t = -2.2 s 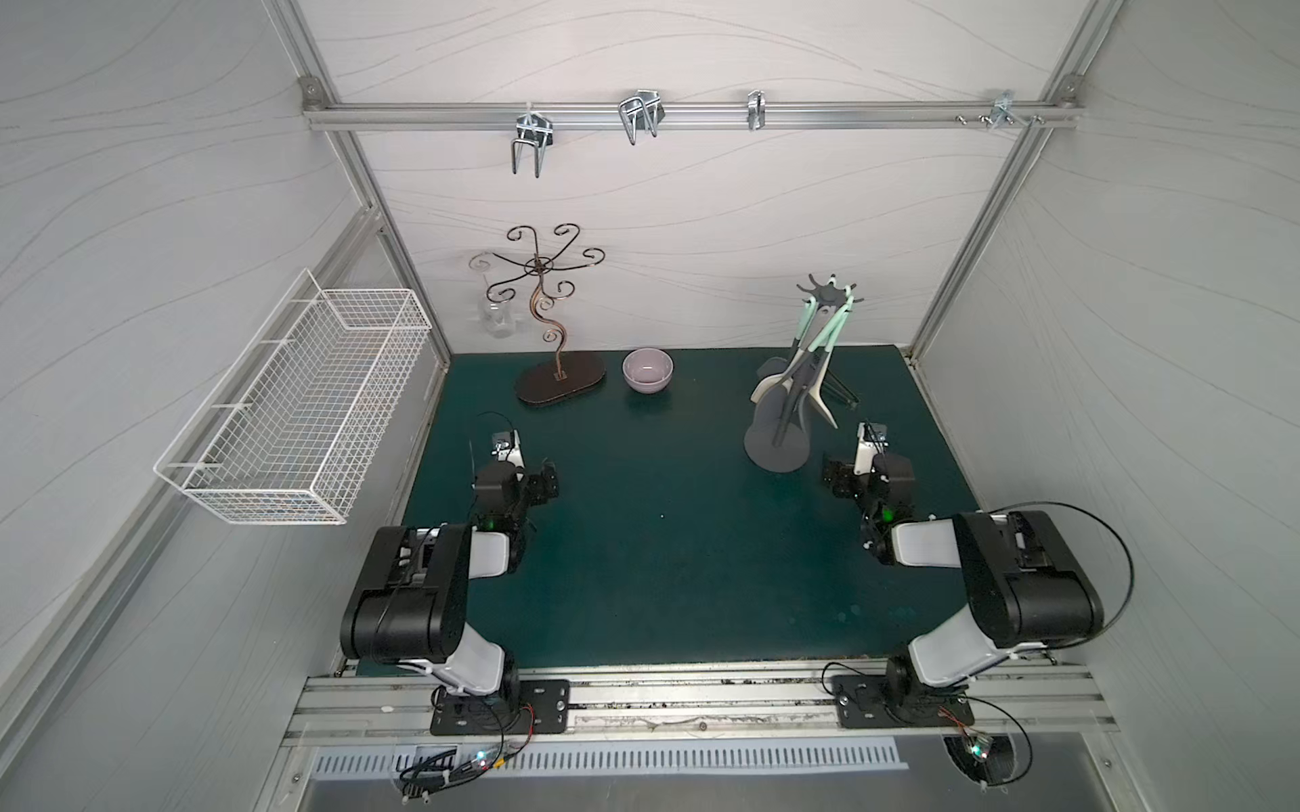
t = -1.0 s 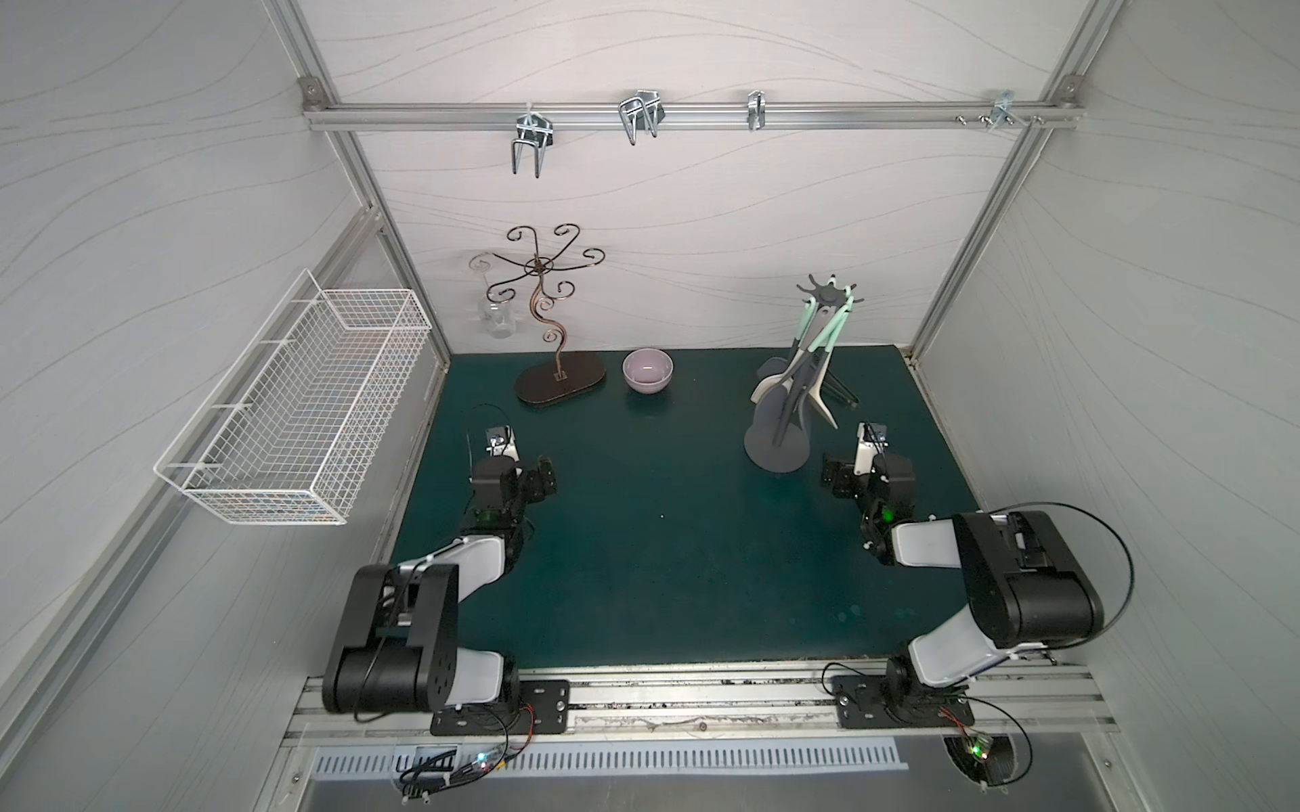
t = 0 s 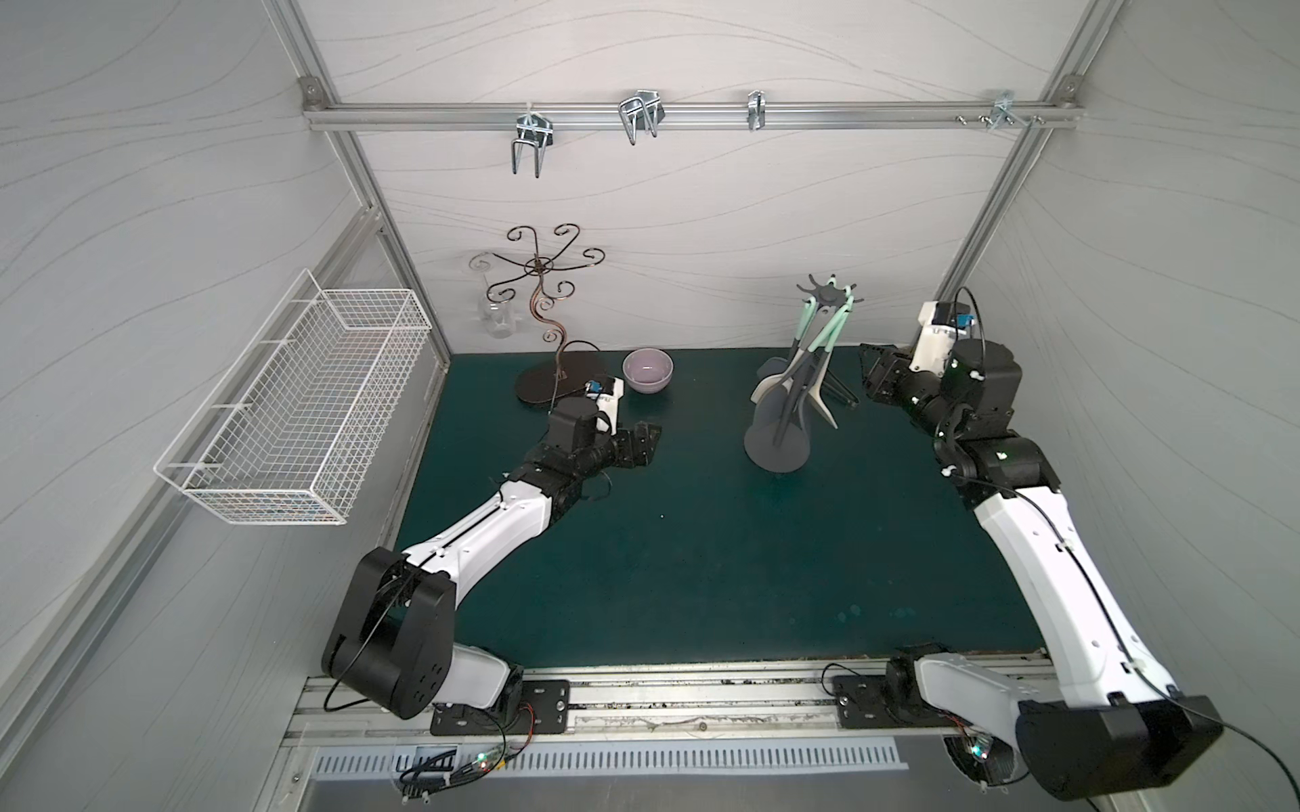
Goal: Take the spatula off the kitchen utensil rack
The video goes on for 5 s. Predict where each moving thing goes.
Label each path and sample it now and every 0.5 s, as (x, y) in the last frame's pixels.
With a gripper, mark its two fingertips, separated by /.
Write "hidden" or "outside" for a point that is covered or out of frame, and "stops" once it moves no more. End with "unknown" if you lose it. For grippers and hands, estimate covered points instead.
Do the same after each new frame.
left gripper: (658, 426)/(656, 447) (741, 422)/(736, 438) (774, 413)/(768, 428) (771, 407)/(765, 425) (762, 411)/(754, 429) (773, 419)/(763, 435) (771, 422)/(763, 438) (769, 418)/(761, 434) (769, 414)/(760, 428) (768, 409)/(760, 421) (758, 402)/(750, 416)
right gripper: (859, 369)/(863, 345) (846, 384)/(853, 361) (841, 403)/(849, 383) (843, 410)/(851, 389) (843, 408)/(851, 388) (836, 400)/(845, 378) (822, 380)/(832, 359) (818, 374)/(827, 354) stops

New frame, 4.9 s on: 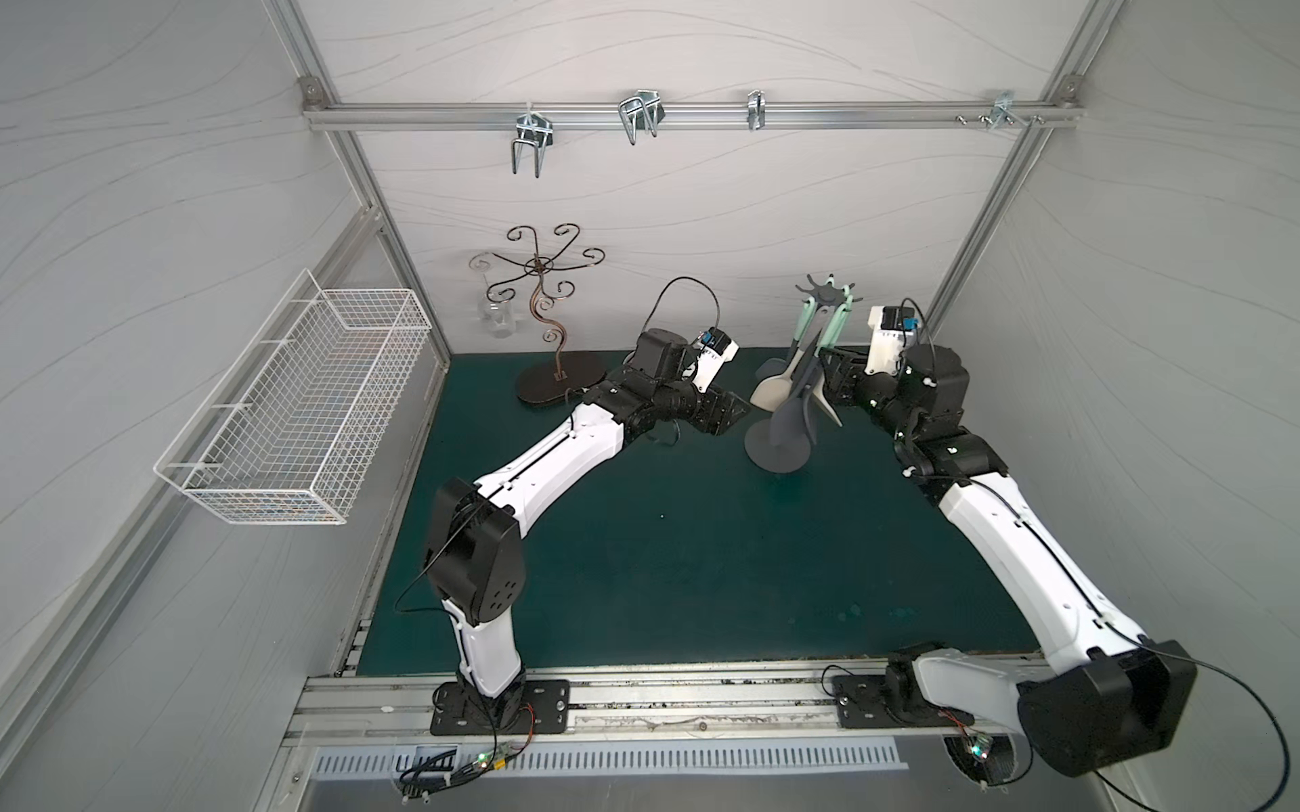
grey spatula with mint handle: (806, 386) (806, 385) (805, 384) (800, 384) (799, 385) (815, 390) (829, 409) (801, 443) (778, 444) (696, 431) (679, 438)
left gripper: (760, 404)/(752, 418) (752, 396)/(745, 411) (745, 388)/(738, 403) (741, 384)/(735, 400) (740, 383)/(734, 399) (734, 381)/(728, 399) (728, 407)/(720, 424) (755, 506)/(742, 526) (752, 498)/(743, 511) (689, 494)/(685, 504) (675, 505)/(671, 513)
right gripper: (815, 374)/(821, 351) (806, 375)/(813, 354) (798, 377)/(806, 356) (789, 376)/(797, 359) (794, 378)/(800, 366) (813, 386)/(819, 375) (827, 403)/(833, 392) (797, 433)/(803, 422) (775, 436)/(781, 424) (723, 446)/(721, 426) (668, 464)/(672, 445)

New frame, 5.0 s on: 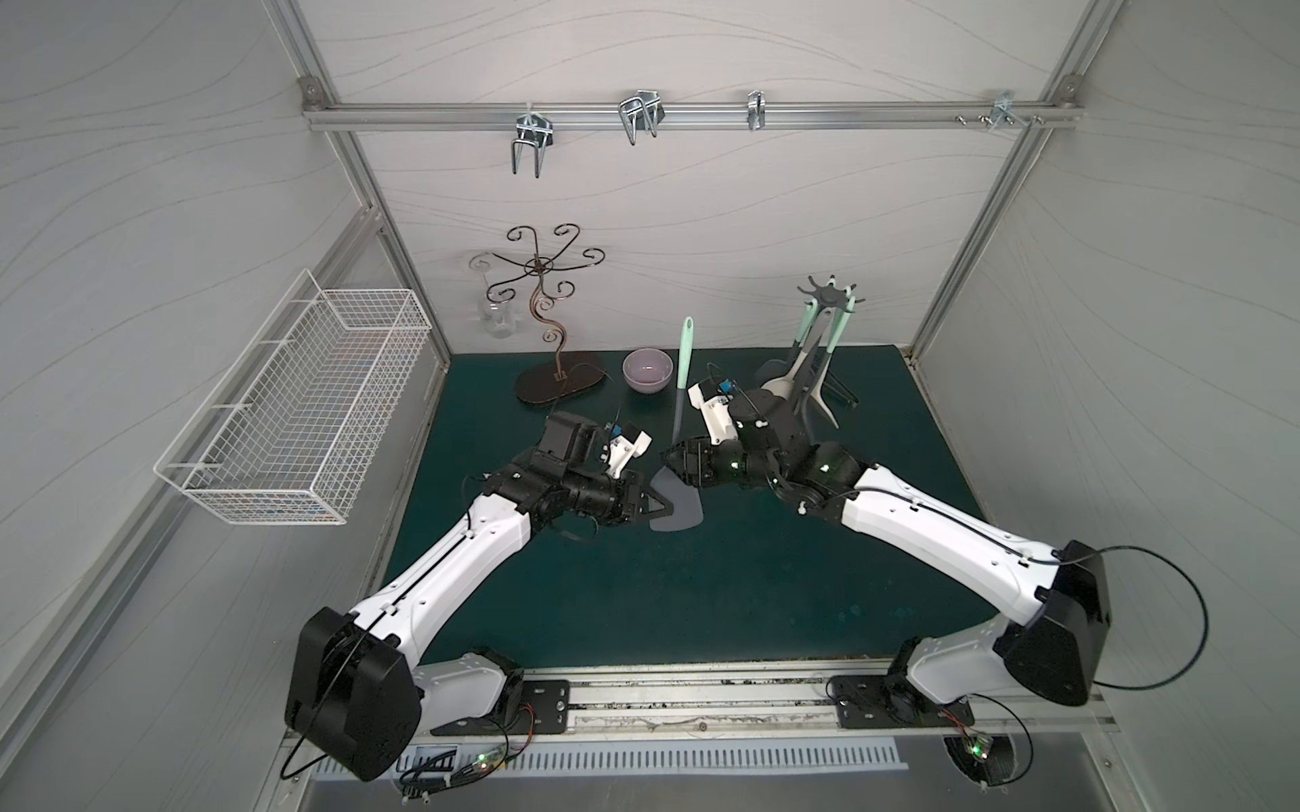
grey spatula with mint handle: (678, 438) (668, 441) (599, 478) (551, 510) stops
left gripper: (674, 505)/(670, 514) (664, 514)/(660, 522) (562, 477)/(567, 488) (496, 456)/(509, 465) (498, 462)/(510, 470) (508, 457)/(520, 464) (559, 441)/(566, 455) (650, 427)/(648, 449) (699, 422)/(694, 439) (713, 418)/(707, 434) (713, 418)/(707, 434)
right gripper: (664, 465)/(668, 447) (658, 455)/(664, 445) (588, 475)/(597, 467) (539, 496)/(552, 490) (537, 504)/(553, 497) (546, 497)/(560, 481) (640, 458)/(644, 433) (797, 411)/(802, 389) (832, 392)/(842, 371) (822, 379)/(832, 359) (817, 378)/(825, 360)

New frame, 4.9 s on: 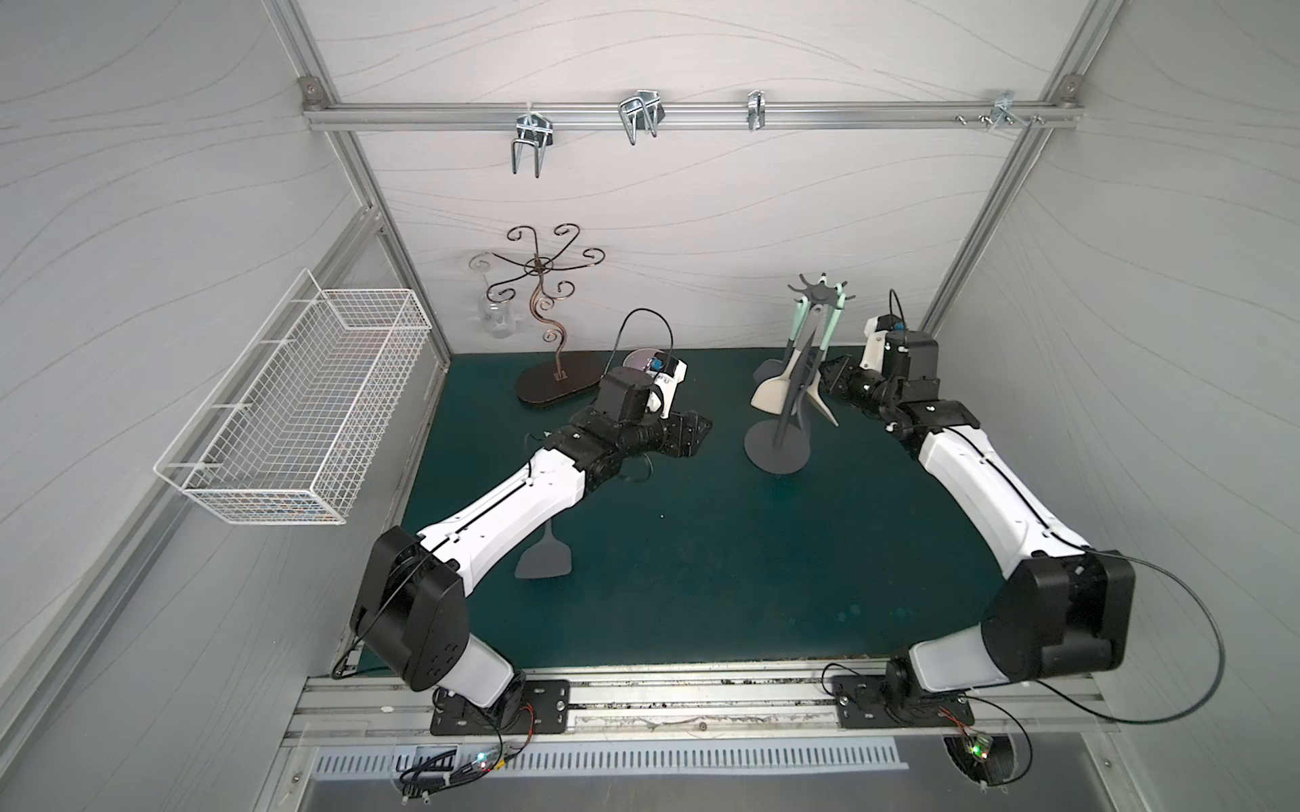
wide grey turner with mint handle: (812, 369) (812, 369) (812, 369) (812, 369) (812, 369) (812, 369) (812, 369) (812, 368) (815, 369) (821, 378) (839, 386)

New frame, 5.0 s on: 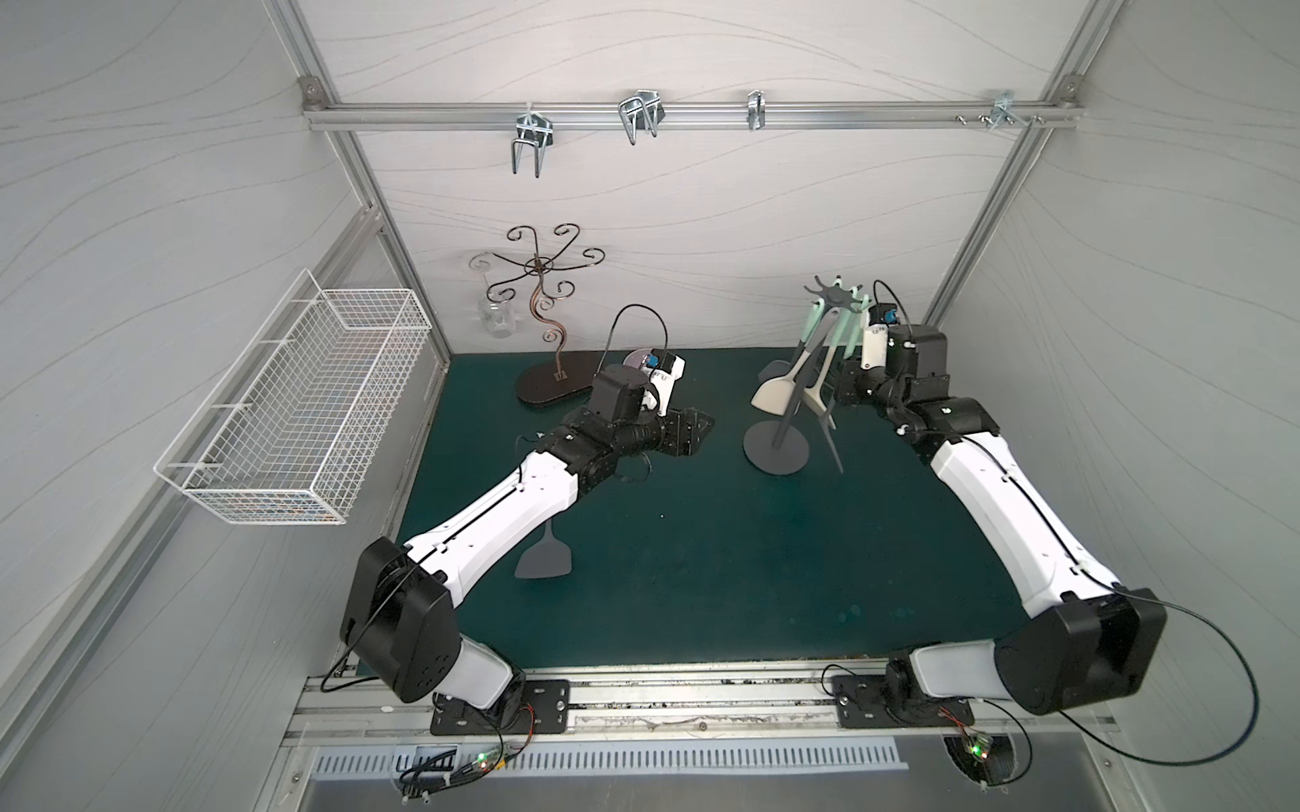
wide grey turner with mint handle: (839, 386) (841, 390) (841, 388) (850, 384) (858, 382) (853, 382) (860, 379) (870, 387) (877, 403) (812, 426) (753, 429)
left gripper: (715, 416)/(709, 432) (719, 414)/(713, 430) (776, 334)/(768, 360) (818, 327)/(808, 351) (817, 316)/(809, 338) (820, 303)/(815, 321) (818, 296)/(814, 312) (810, 301)/(804, 319) (799, 312)/(789, 334) (740, 425)/(730, 448) (742, 504)/(732, 528)
right gripper: (835, 386)/(841, 376) (835, 382)/(841, 371) (833, 385)/(839, 375) (842, 380)/(848, 370) (854, 378)/(860, 368) (848, 379)/(854, 369) (852, 377)/(858, 367) (862, 387)/(868, 377) (869, 407)/(877, 397) (799, 434)/(808, 425) (738, 439)/(749, 430)

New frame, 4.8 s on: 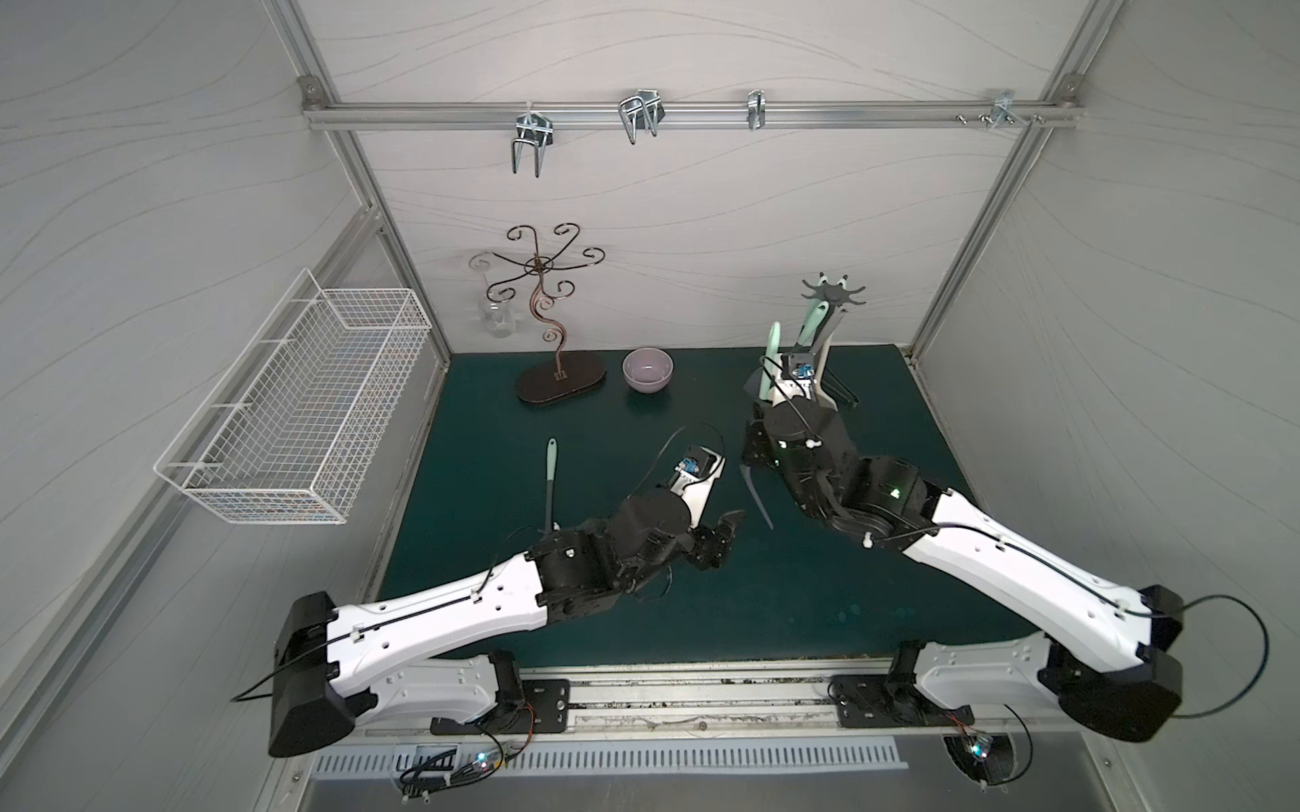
wide grey turner with mint handle: (762, 428) (741, 430) (733, 432) (703, 437) (691, 446) (687, 452) (675, 453) (641, 475) (609, 505) (603, 507) (597, 509)
left gripper: (743, 512)/(731, 536) (740, 492)/(733, 515) (733, 489)/(725, 505) (700, 489)/(695, 500) (688, 500)/(684, 508) (684, 509)/(680, 517) (640, 510)/(635, 527) (558, 510)/(562, 524) (506, 510)/(520, 516) stops
right gripper: (745, 441)/(756, 432) (728, 436)/(738, 428) (725, 432)/(735, 424) (728, 441)/(724, 423) (696, 459)/(701, 442) (673, 466)/(685, 456) (665, 462)/(675, 454) (632, 478)/(643, 472) (599, 501)/(611, 497) (594, 501)/(608, 498) (588, 501)/(605, 499)

